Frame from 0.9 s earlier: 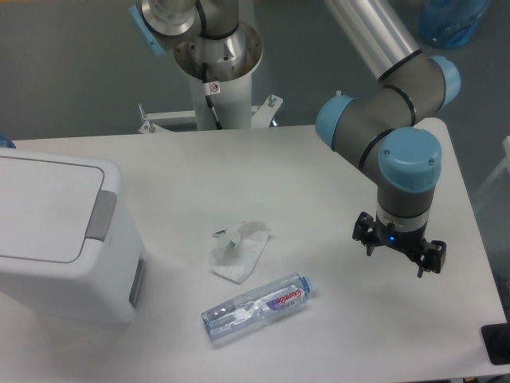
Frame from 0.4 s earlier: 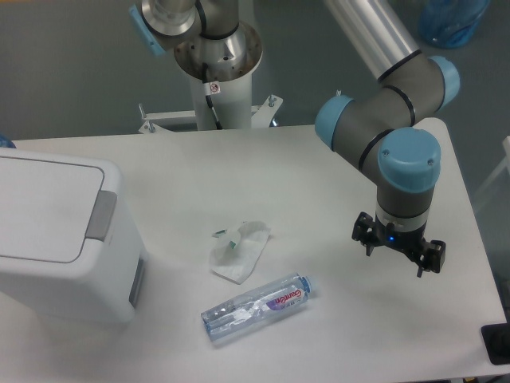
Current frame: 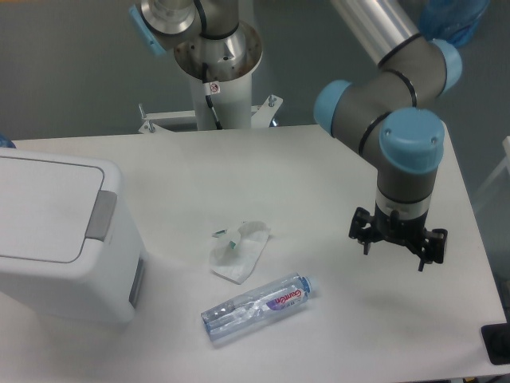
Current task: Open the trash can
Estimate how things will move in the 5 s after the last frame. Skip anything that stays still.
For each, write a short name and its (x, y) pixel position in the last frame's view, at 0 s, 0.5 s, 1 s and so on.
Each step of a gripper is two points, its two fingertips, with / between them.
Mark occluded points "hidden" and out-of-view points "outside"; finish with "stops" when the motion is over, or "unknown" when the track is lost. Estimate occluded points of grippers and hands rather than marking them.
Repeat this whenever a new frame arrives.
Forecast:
white trash can lid: (46, 208) (46, 208) (46, 208) (46, 208) (46, 208) (46, 208) (44, 205) (39, 201) (36, 198) hidden hidden
gripper: (423, 264)/(373, 248) (363, 246)/(310, 239) (306, 231)/(248, 224) (232, 226)/(171, 218) (174, 228)/(114, 215) (166, 232)/(107, 219) (166, 233)/(108, 219) (167, 234)/(109, 221) (165, 231)/(106, 217) (186, 232)/(126, 220) (303, 243)/(246, 229)

